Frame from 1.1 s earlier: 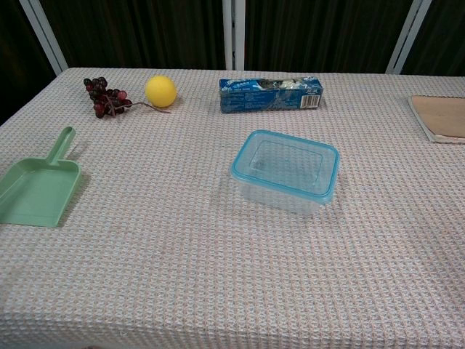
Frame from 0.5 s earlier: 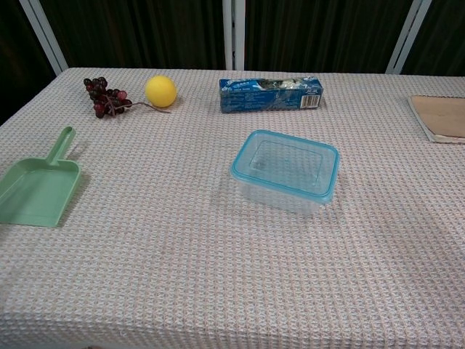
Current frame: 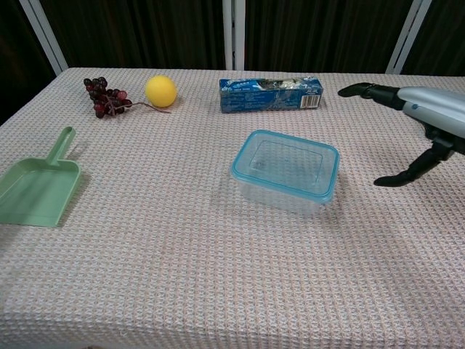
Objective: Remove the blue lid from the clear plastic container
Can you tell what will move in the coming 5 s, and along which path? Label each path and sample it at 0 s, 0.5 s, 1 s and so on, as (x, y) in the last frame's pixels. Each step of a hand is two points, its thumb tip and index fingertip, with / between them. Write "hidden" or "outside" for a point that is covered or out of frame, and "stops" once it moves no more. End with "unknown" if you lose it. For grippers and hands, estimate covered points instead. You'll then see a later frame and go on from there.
blue plastic lid: (286, 164) (262, 156) (240, 148) (240, 148) (240, 148) (242, 148) (248, 149) (250, 151) (252, 152) (252, 150) (252, 146)
clear plastic container: (284, 173) (261, 165) (240, 158) (240, 158) (240, 158) (242, 157) (247, 159) (250, 160) stops
left robot hand: outside outside (78, 176)/(134, 87) (184, 180)/(238, 108) (209, 177)/(251, 116) (209, 177)/(248, 119) (217, 180)/(250, 124) (220, 183)/(253, 126) (221, 185)/(254, 128) stops
right robot hand: (375, 182)/(339, 94) (308, 172)/(269, 94) (341, 135)/(328, 55) (426, 106)/(428, 10) (422, 135)/(387, 27) (386, 171)/(339, 70) (312, 190)/(287, 145) (290, 189)/(273, 154) (287, 189)/(270, 154) (284, 182)/(269, 145) (283, 169)/(271, 131)

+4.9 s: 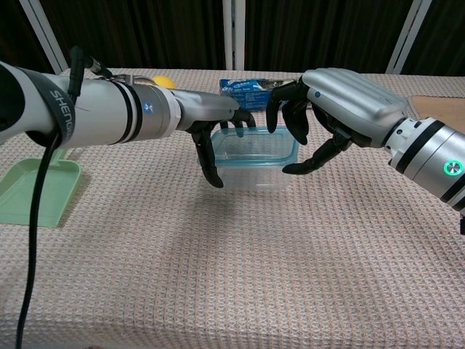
blue plastic lid: (252, 146) (253, 144) (253, 143) (248, 143) (247, 141) (248, 134) (251, 131) (277, 123) (339, 111) (376, 149) (379, 167)
clear plastic container: (251, 159) (251, 159) (251, 159) (247, 159) (246, 161) (247, 162) (246, 162) (247, 168) stops
left robot hand: (222, 186)/(254, 129) (222, 186)/(258, 128) (222, 185)/(258, 128) (218, 185)/(255, 127) (217, 187)/(257, 128) (217, 189)/(261, 129) (211, 185)/(253, 120) (188, 171)/(231, 104) (142, 137)/(177, 59) (45, 111)/(69, 20) outside
right robot hand: (283, 170)/(271, 132) (284, 165)/(272, 126) (284, 162)/(274, 125) (276, 162)/(266, 127) (274, 155)/(263, 125) (273, 137)/(265, 120) (278, 140)/(271, 129) (308, 128)/(308, 119) (370, 115)/(370, 104) (415, 158)/(381, 91) outside

